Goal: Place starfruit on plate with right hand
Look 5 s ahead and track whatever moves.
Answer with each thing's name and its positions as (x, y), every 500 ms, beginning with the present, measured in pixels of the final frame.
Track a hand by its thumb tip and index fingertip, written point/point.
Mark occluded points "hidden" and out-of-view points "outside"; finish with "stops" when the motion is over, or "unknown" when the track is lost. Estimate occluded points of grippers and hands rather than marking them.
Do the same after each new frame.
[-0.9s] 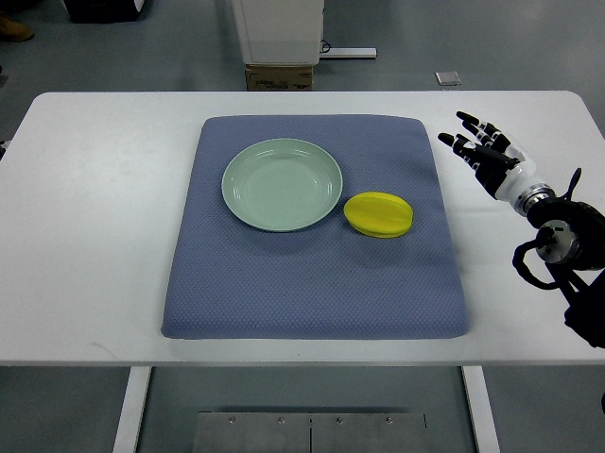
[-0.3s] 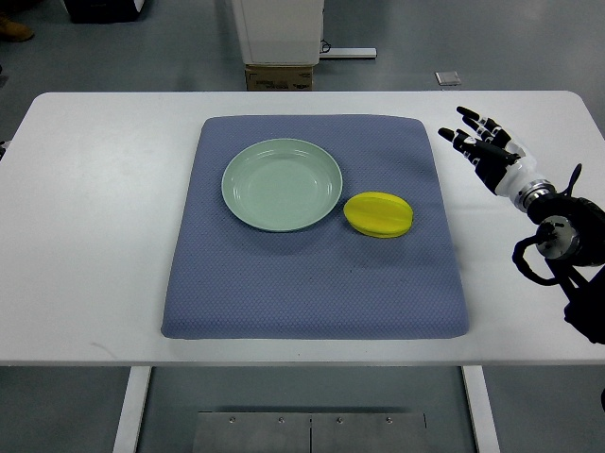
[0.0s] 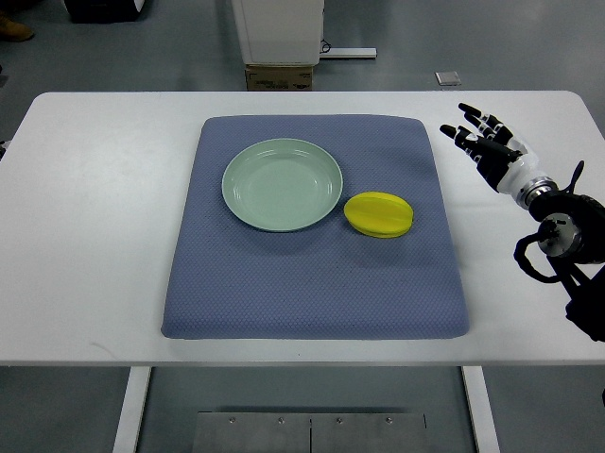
yellow starfruit: (378, 214) (378, 214) (378, 214) (378, 214) (378, 214) (378, 214) (378, 214) (378, 214) (379, 205) (381, 192) (383, 180)
black and white robot hand: (441, 127)/(459, 106) (439, 128)/(457, 106) (438, 128)/(455, 107) (437, 125)/(453, 104) (427, 123)/(444, 94) (394, 165)/(399, 117) (371, 206)/(363, 152) (364, 229)/(352, 176) (364, 222)/(354, 174) (365, 209)/(357, 167) (367, 195)/(361, 159)

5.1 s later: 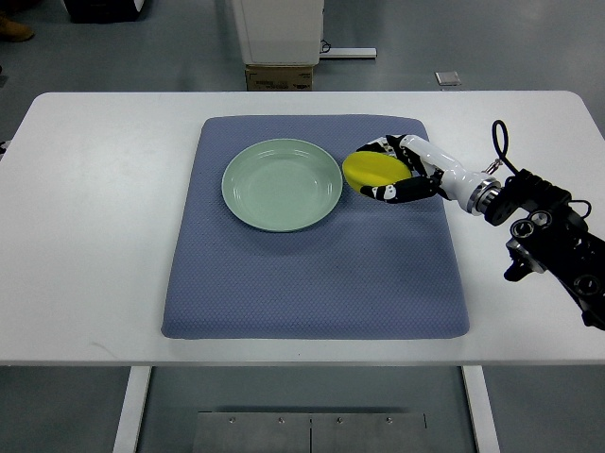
yellow starfruit: (377, 174) (321, 169) (277, 168) (284, 178) (288, 186) (287, 194) (291, 202) stops
black and white robot hand: (361, 190)/(355, 153) (305, 187)/(297, 149) (262, 187)/(252, 148) (269, 197)/(259, 159) (273, 206)/(262, 169) (272, 214)/(260, 177) (276, 219)/(262, 170) (286, 177)/(281, 124) (335, 151)/(345, 106) (376, 148)/(395, 114) (408, 133)/(430, 106)

